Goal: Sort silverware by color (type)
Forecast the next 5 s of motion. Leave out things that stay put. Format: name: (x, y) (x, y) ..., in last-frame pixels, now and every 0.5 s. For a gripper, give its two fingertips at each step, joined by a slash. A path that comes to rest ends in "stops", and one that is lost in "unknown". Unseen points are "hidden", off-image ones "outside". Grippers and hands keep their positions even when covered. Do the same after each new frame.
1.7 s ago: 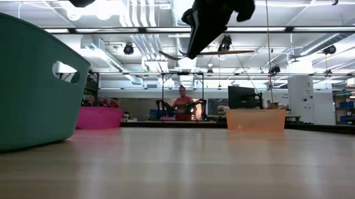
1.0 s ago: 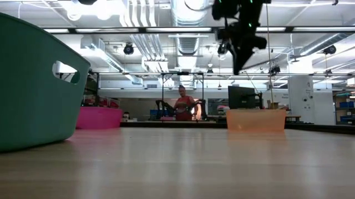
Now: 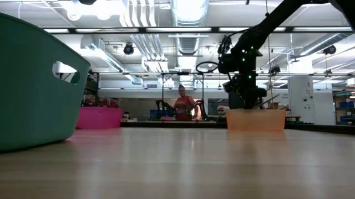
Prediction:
robot's right gripper: (247, 114)/(247, 114) (244, 111)/(244, 110) (225, 80)/(226, 80) (207, 37)/(207, 38) (207, 35)/(207, 36) (207, 38)/(207, 39) (209, 42)/(209, 43) (214, 52)/(214, 53) (214, 50)/(214, 51) stops

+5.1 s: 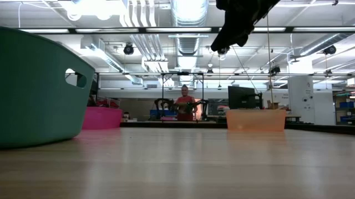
robot's left gripper: outside outside outside outside outside outside outside outside outside outside (117, 24)/(117, 24)
robot's right gripper: (213, 48)/(213, 49) (211, 47)/(212, 48) (212, 47)/(212, 48) (212, 46)/(212, 48) (213, 41)/(213, 43) (212, 37)/(212, 39) (218, 23)/(218, 26) (204, 7)/(203, 12) (193, 1)/(193, 6) (220, 3)/(219, 6) (221, 8)/(220, 10)

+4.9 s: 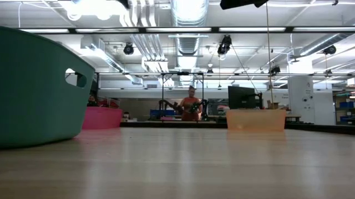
silver fork: hidden hidden (143, 127) (143, 127) (143, 127) (143, 127) (143, 127) (143, 127) (145, 127) (146, 127) (144, 98)
robot's left gripper: (128, 5)/(128, 5) (100, 52)/(100, 52) (102, 43)/(102, 43) (121, 44)/(121, 44) (156, 79)/(156, 79) (146, 102)/(147, 103) (146, 103)/(150, 103) (144, 118)/(149, 118) (144, 128)/(147, 129) (148, 125)/(148, 125) (147, 100)/(147, 100)
robot's right gripper: (223, 5)/(222, 7) (213, 22)/(213, 23) (202, 35)/(202, 36) (198, 46)/(199, 46) (214, 44)/(214, 45) (215, 56)/(215, 56) (215, 61)/(216, 61) stops

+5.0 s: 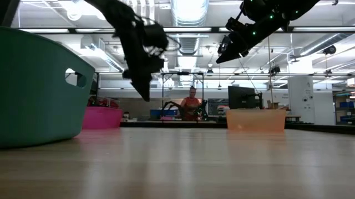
silver fork: (144, 98) (90, 71) (47, 49) hidden hidden hidden hidden hidden hidden hidden hidden
robot's left gripper: (147, 100)/(147, 100) (91, 53)/(91, 53) (28, 49)/(28, 49) (13, 86)/(13, 86) (11, 109)/(10, 109) (26, 103)/(21, 103) (106, 51)/(104, 51) (86, 41)/(84, 41) (79, 27)/(77, 26) (78, 33)/(76, 32) (83, 42)/(82, 40)
robot's right gripper: (217, 62)/(217, 62) (216, 61)/(217, 62) (215, 59)/(215, 59) (213, 55)/(213, 56) (210, 49)/(211, 49) (208, 47)/(209, 47) (192, 24)/(192, 26) (208, 29)/(208, 31) (230, 38)/(230, 40) (255, 42)/(254, 43) (274, 62)/(272, 63)

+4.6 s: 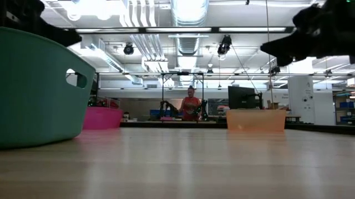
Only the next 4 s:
robot's left gripper: (79, 37)/(78, 36) (84, 43)/(83, 41) (86, 51)/(86, 50) stops
robot's right gripper: (260, 45)/(259, 47) (273, 65)/(272, 66) (270, 84)/(270, 86) (270, 88)/(270, 90) stops

